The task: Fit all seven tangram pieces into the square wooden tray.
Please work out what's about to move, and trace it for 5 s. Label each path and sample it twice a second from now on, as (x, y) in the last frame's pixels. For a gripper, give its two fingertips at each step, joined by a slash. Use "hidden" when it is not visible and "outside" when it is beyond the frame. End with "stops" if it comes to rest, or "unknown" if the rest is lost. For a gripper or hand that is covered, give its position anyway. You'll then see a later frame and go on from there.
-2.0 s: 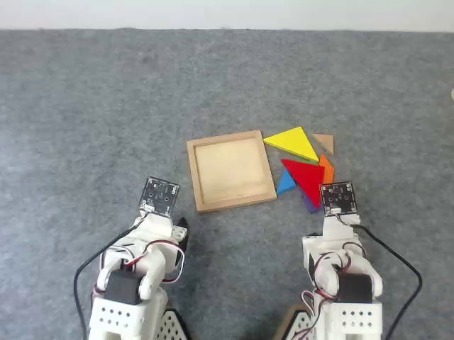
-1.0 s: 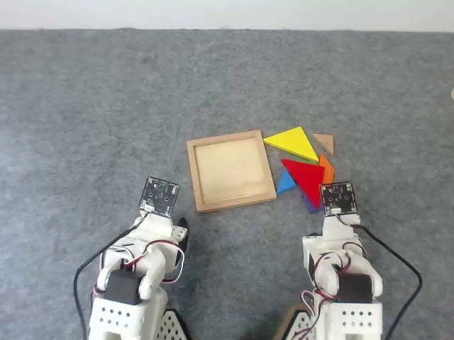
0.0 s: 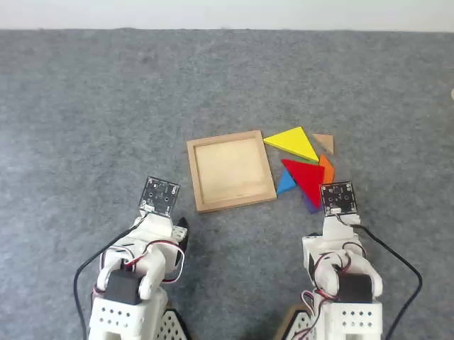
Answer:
right gripper: (314, 234)/(323, 235) (314, 234)/(323, 235) (314, 234)/(323, 235) (320, 230)/(328, 230) (326, 226)/(333, 225) (318, 199)/(329, 194) (310, 172)/(325, 163) (294, 171)/(316, 152) (294, 189)/(320, 165) (297, 186)/(321, 167) (299, 183)/(318, 167)

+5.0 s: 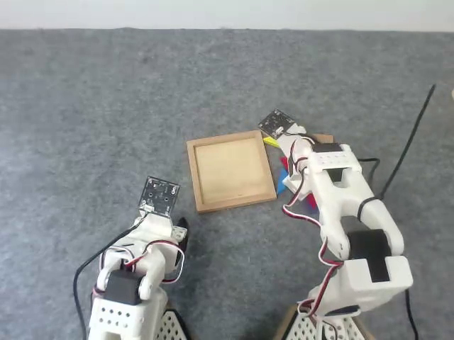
large red triangle: (305, 178) (287, 169) (268, 160) (245, 158) (213, 167) (214, 166) (223, 165) (225, 164) (225, 164) (204, 174) (198, 177)
square wooden tray: (231, 171) (231, 171) (231, 171) (231, 171) (231, 171) (231, 171) (231, 171) (231, 171) (231, 171) (224, 174) (217, 178)
right gripper: (299, 183)/(318, 167) (280, 175)/(300, 160) (262, 166)/(281, 152) (238, 164)/(257, 151) (206, 172)/(225, 157) (205, 171)/(226, 156) (215, 168)/(239, 152) (238, 147)/(257, 139) (248, 156)/(260, 152) (219, 168)/(228, 163) (212, 180)/(219, 174)

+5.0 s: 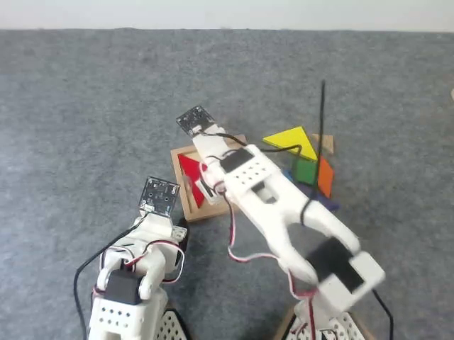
right gripper: (212, 180)/(219, 174) (234, 176)/(242, 171) (256, 173)/(264, 169) (233, 174)/(240, 169) (215, 164)/(222, 159) (215, 169)/(221, 164) (256, 142)/(266, 137) (269, 146)/(282, 133) (283, 149)/(298, 128) (288, 147)/(303, 125) (289, 145)/(302, 125)

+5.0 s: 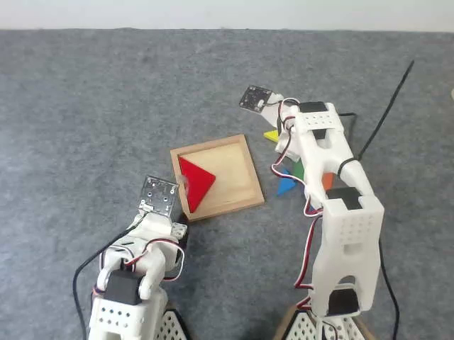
large yellow triangle: (294, 137) (294, 128) (307, 122) (321, 115) (335, 109) (265, 124) (223, 153) (220, 179) (224, 181) (228, 168) (231, 158)
left gripper: (174, 213)/(182, 214) (174, 213)/(182, 214) (174, 213)/(182, 214) (174, 213)/(182, 214) (174, 213)/(182, 214) (174, 213)/(182, 214) (174, 213)/(182, 214) (174, 213)/(182, 214) (135, 210)/(143, 209) (69, 206)/(77, 202) outside
right gripper: (289, 145)/(302, 125) (288, 135)/(302, 118) (301, 127)/(317, 113) (314, 120)/(332, 108) (328, 112)/(348, 103) (257, 128)/(275, 115) (221, 161)/(229, 141) (220, 184)/(220, 163) (225, 186)/(223, 164) (227, 175)/(228, 153) (229, 167)/(232, 145)

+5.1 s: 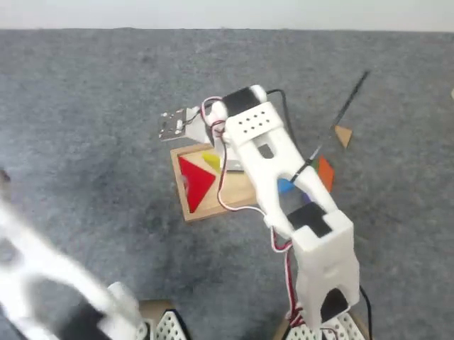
large yellow triangle: (231, 158) (216, 164) (219, 155) (220, 153) (214, 157) stops
left gripper: outside outside outside outside outside outside outside (95, 167)/(105, 166) (112, 180)/(122, 180) (130, 192)/(139, 193) (133, 195)/(143, 195)
right gripper: (229, 167)/(231, 145) (217, 171)/(216, 149) (219, 164)/(221, 140) (228, 147)/(237, 129) (223, 149)/(230, 137) (219, 157)/(223, 148) (249, 124)/(259, 117) (322, 123)/(337, 116) (318, 142)/(336, 135) (314, 161)/(334, 154) (313, 161)/(335, 155)

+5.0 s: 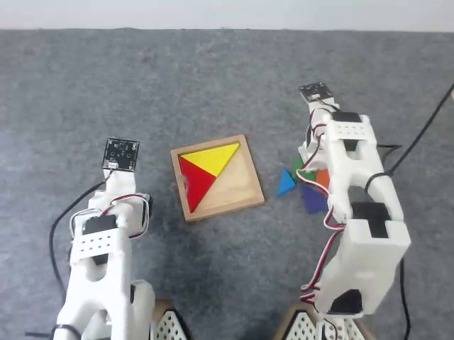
orange parallelogram: (324, 176) (335, 181) (332, 183) (330, 186) (329, 190) (331, 183) (308, 178) (268, 172) (239, 168) (235, 174) (236, 177)
right gripper: (313, 161)/(335, 155) (321, 168)/(342, 164) (318, 172)/(340, 168) (318, 176)/(340, 172) (319, 183)/(339, 179) (323, 176)/(339, 173) (301, 170)/(316, 169) (261, 164)/(277, 164) (233, 159)/(248, 161) (228, 163)/(243, 167) (227, 174)/(244, 176)

